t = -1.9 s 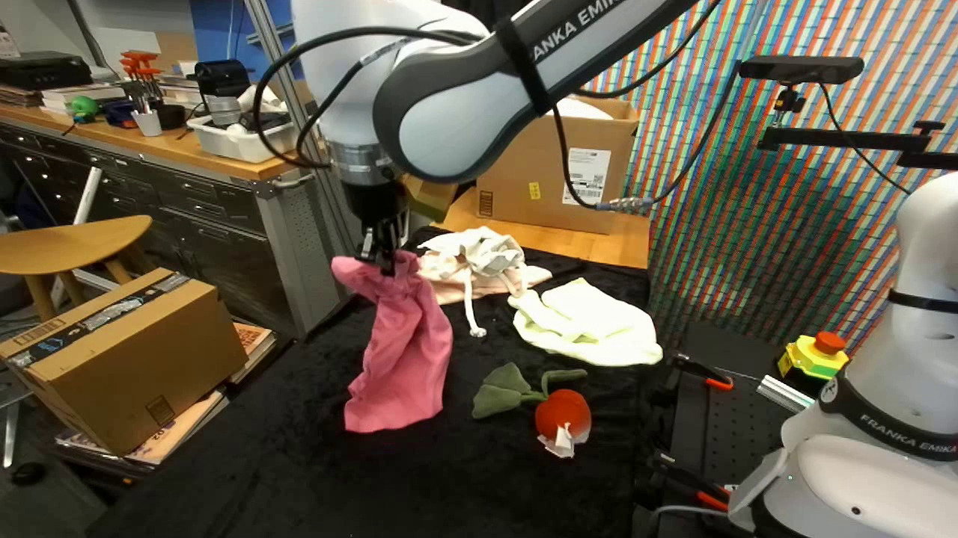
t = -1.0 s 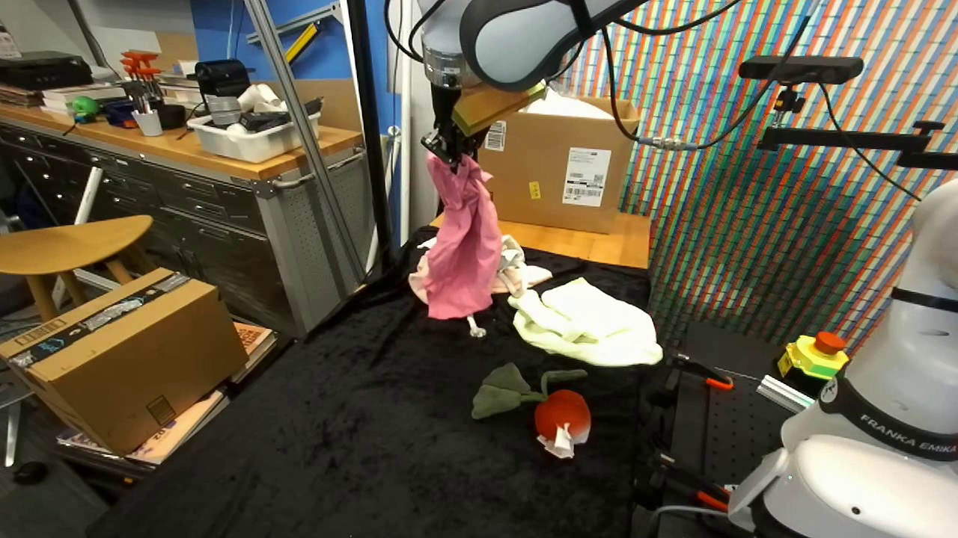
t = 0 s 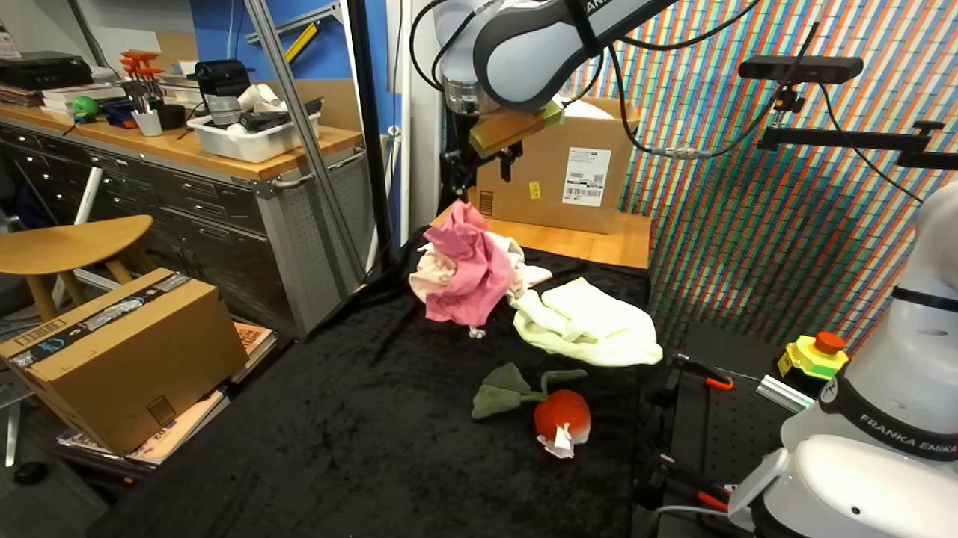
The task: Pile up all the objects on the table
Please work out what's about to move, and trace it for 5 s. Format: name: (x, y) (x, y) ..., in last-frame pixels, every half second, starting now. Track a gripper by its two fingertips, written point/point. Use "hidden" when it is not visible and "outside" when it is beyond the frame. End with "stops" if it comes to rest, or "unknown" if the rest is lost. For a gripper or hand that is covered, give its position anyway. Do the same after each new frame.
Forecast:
pale green cloth: (588, 324) (588, 324) (588, 324) (588, 324) (588, 324) (587, 326) (587, 327) (587, 328) (576, 322) (550, 291) (509, 233)
gripper: (504, 179)/(467, 200) (541, 229)/(509, 253) (576, 281)/(547, 305) (594, 317)/(564, 339) (592, 325)/(562, 346) (582, 313)/(553, 334) (581, 314)/(555, 331) (569, 321)/(561, 326) (552, 301)/(550, 302) (538, 246)/(536, 247) (517, 185)/(515, 186)

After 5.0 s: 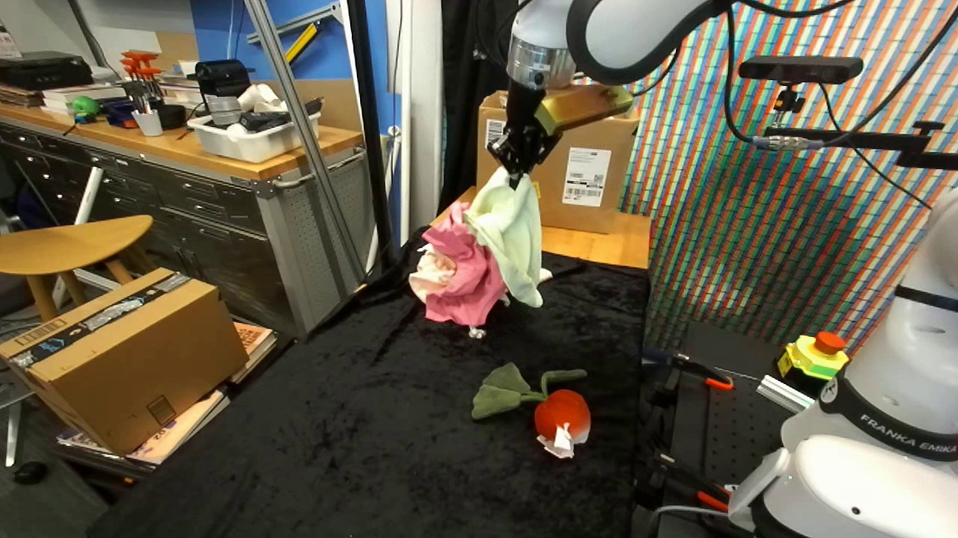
pale green cloth: (509, 233) (491, 217) (485, 238) (493, 256) stops
gripper: (517, 185)/(515, 186) (489, 162)/(487, 163) (477, 196)/(475, 196) (481, 246)/(479, 247) (486, 242)/(473, 248) (493, 206)/(461, 221) (512, 219)/(475, 240) (544, 300)/(506, 330) (564, 357)/(530, 393) (570, 382)/(533, 416) (575, 398)/(535, 429)

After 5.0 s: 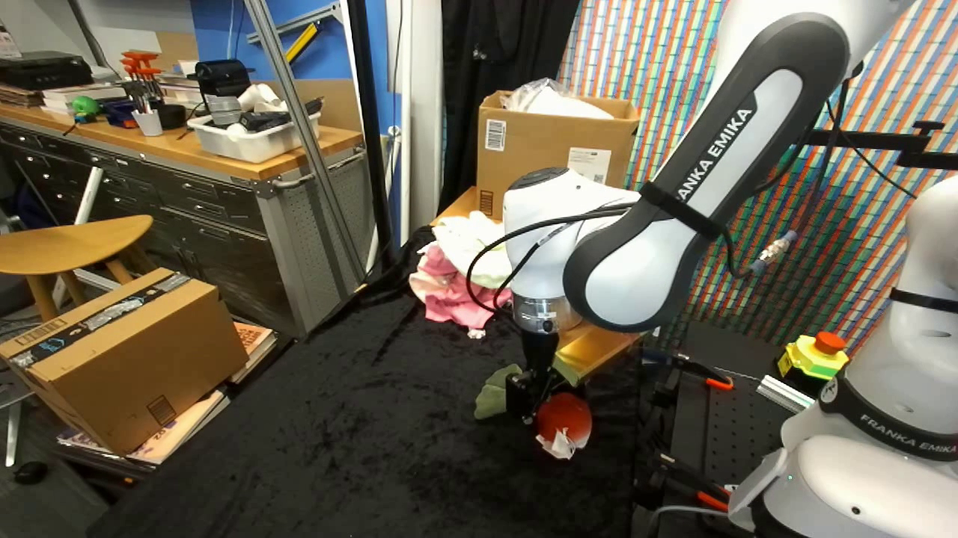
red plush radish with green leaves: (540, 408) (539, 408) (537, 405) (529, 355) (510, 262) (485, 208) (470, 217) (467, 250) stops
gripper: (575, 398)/(535, 429) (569, 404)/(540, 425) (557, 409)/(549, 415) (542, 353)/(535, 356) (523, 261)/(516, 263) (497, 204)/(490, 206) (478, 215)/(473, 217) (477, 258)/(472, 260) (478, 262)/(472, 265) (488, 242)/(462, 251) (500, 218)/(464, 233)

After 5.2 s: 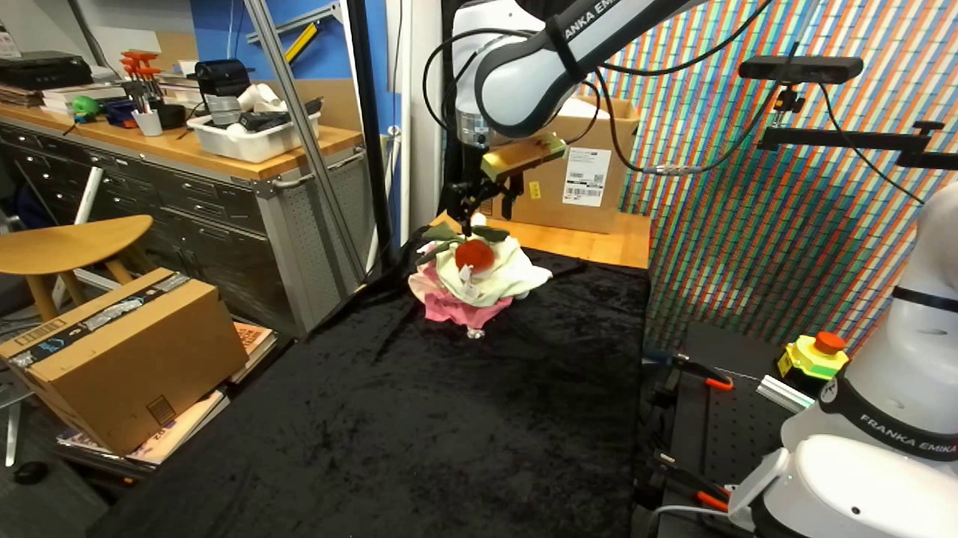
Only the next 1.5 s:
gripper: (505, 217)/(469, 234) (544, 215)/(514, 243) (592, 209)/(573, 240) (630, 210)/(617, 244)

